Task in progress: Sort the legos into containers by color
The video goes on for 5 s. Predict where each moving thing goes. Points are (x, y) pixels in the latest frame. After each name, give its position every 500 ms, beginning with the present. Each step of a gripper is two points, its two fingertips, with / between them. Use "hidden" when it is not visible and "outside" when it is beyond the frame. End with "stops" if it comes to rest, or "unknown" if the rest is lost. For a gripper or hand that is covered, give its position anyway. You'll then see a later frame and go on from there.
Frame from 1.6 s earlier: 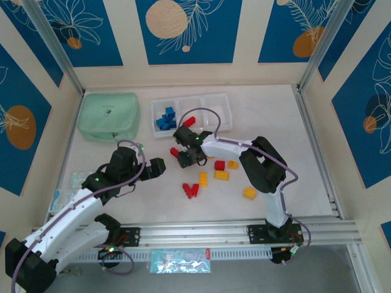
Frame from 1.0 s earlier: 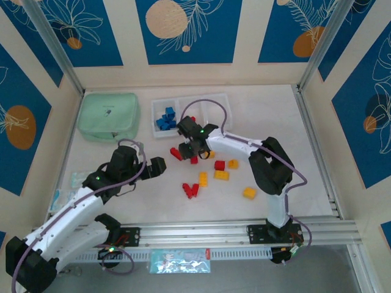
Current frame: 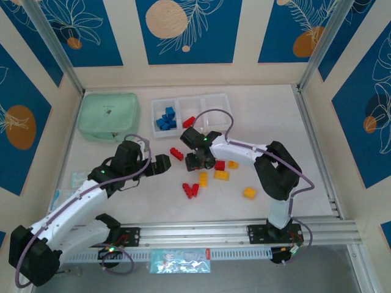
small red square brick: (197, 164) hidden hidden hidden hidden hidden hidden (194, 125) stops
robot's left gripper: (151, 166)/(169, 162) (150, 167)/(168, 163) (151, 162)/(170, 158) (150, 157)/(168, 152) (149, 155)/(167, 150) (142, 168)/(160, 163) (139, 170)/(157, 164) (139, 170)/(157, 164) (143, 165)/(161, 159) (148, 158)/(167, 153) (152, 155)/(170, 150)
robot's right gripper: (194, 166)/(206, 163) (194, 166)/(201, 165) (192, 144)/(198, 143) (187, 122)/(196, 120) (192, 131)/(202, 129) (179, 162)/(190, 156) (175, 156)/(183, 152) (178, 154)/(182, 152) (183, 131)/(187, 128) (187, 114)/(192, 112) (189, 118)/(197, 116)

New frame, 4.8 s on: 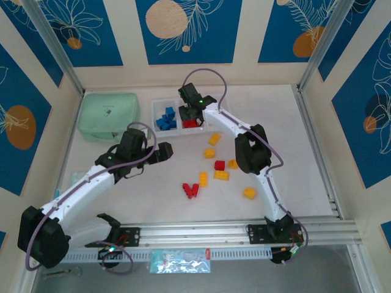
red square brick: (219, 165) (219, 165) (219, 165) (219, 165) (219, 165) (216, 165) hidden hidden (190, 108) stops
robot's left gripper: (151, 155)/(169, 150) (153, 155)/(171, 150) (156, 168)/(174, 164) (159, 170)/(177, 166) (158, 170)/(176, 166) (155, 170)/(173, 165) (147, 162)/(167, 158) (147, 160)/(167, 155) (150, 159)/(169, 154) (151, 171)/(169, 167) (143, 182)/(162, 177)
robot's right gripper: (185, 114)/(193, 112) (195, 119)/(205, 117) (212, 156)/(225, 154) (213, 164)/(229, 162) (214, 163)/(224, 162) (211, 160)/(219, 158) (192, 126)/(200, 125) (187, 108)/(197, 107) (192, 118)/(204, 116) (193, 162)/(206, 157) (184, 185)/(193, 179)

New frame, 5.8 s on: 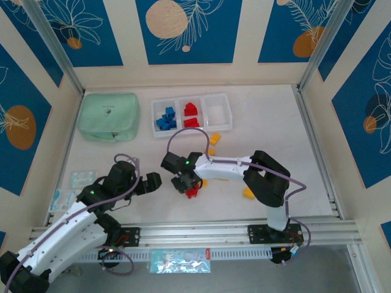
long red brick: (188, 190) (186, 173) (190, 127) (190, 115) hidden (188, 117) stops
red sloped brick: (195, 190) (195, 190) (195, 190) (195, 190) (195, 190) (195, 190) (195, 190) (195, 190) (194, 175) (195, 143) (195, 120)
robot's left gripper: (140, 185)/(158, 179) (139, 181)/(159, 176) (144, 168)/(164, 163) (148, 163)/(167, 157) (151, 163)/(169, 158) (147, 174)/(165, 169) (143, 180)/(161, 175) (143, 182)/(161, 176) (143, 182)/(161, 176) (145, 171)/(163, 165) (146, 161)/(164, 153)
robot's right gripper: (183, 187)/(188, 183) (182, 167)/(187, 165) (189, 119)/(193, 118) (188, 113)/(196, 111) (189, 121)/(199, 118) (190, 168)/(202, 164) (191, 187)/(204, 183) (191, 188)/(199, 186) (192, 183)/(197, 181) (191, 139)/(195, 139) (194, 119)/(198, 118)

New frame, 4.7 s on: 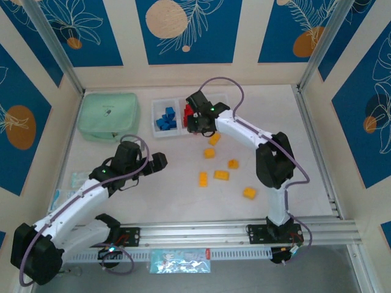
red sloped brick: (195, 128) (195, 120) stops
yellow square brick: (210, 153) (210, 153) (210, 153) (210, 153) (210, 153) (209, 153) (208, 153) hidden hidden (214, 112) hidden
robot's left gripper: (145, 166)/(164, 160) (146, 161)/(164, 153) (148, 154)/(166, 147) (156, 158)/(173, 152) (164, 166)/(181, 162) (164, 164)/(182, 159) (163, 165)/(181, 160) (165, 158)/(183, 154) (166, 152)/(184, 147) (164, 150)/(183, 145) (163, 151)/(180, 146)
robot's right gripper: (192, 128)/(197, 128) (194, 116)/(198, 116) (194, 115)/(202, 115) (204, 133)/(216, 132) (206, 155)/(223, 152) (204, 155)/(220, 152) (206, 153)/(213, 152) (207, 132)/(214, 132) (212, 110)/(219, 110) (211, 105)/(221, 105) (211, 127)/(225, 127)

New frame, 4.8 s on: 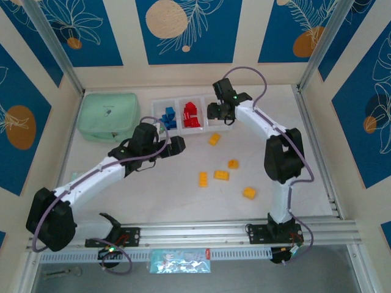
yellow oblong brick: (214, 139) (214, 139) (214, 139) (215, 139) (216, 140) (217, 140) hidden hidden (216, 120) stops
robot's left gripper: (164, 149)/(182, 144) (161, 159)/(178, 154) (158, 162)/(175, 157) (158, 164)/(176, 159) (158, 164)/(176, 159) (158, 164)/(176, 159) (164, 163)/(182, 159) (168, 155)/(186, 151) (168, 153)/(186, 149) (169, 154)/(187, 150) (175, 161)/(193, 158)
robot's right gripper: (213, 115)/(225, 114) (207, 138)/(221, 139) (207, 141)/(222, 143) (214, 137)/(224, 139) (212, 138)/(224, 140) (216, 140)/(223, 141) (220, 125)/(225, 126) (215, 109)/(221, 109) (211, 109)/(220, 109) (221, 122)/(232, 122) (226, 157)/(241, 158)

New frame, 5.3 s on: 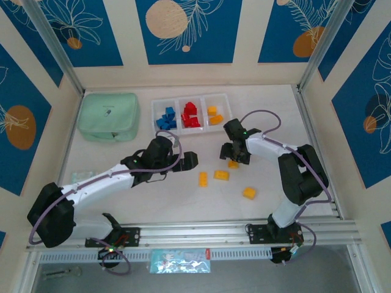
small yellow brick: (233, 164) (232, 163) (230, 161) hidden hidden (214, 114) stops
yellow rectangular brick: (222, 175) (222, 175) (222, 175) (222, 175) (222, 175) (222, 175) (222, 175) (222, 175) hidden hidden (230, 167)
robot's left gripper: (178, 162)/(196, 160) (178, 163)/(196, 160) (178, 163)/(196, 160) (173, 157)/(191, 154) (162, 150)/(180, 145) (162, 147)/(179, 142) (168, 155)/(186, 151) (172, 168)/(190, 164) stops
robot's right gripper: (226, 157)/(241, 160) (227, 162)/(238, 164) (228, 162)/(235, 163) (223, 142)/(230, 143) (216, 113)/(223, 114) (215, 111)/(225, 112) (217, 133)/(231, 134) (218, 172)/(233, 169) (221, 182)/(237, 179) (223, 171)/(238, 169) (226, 167)/(233, 166)

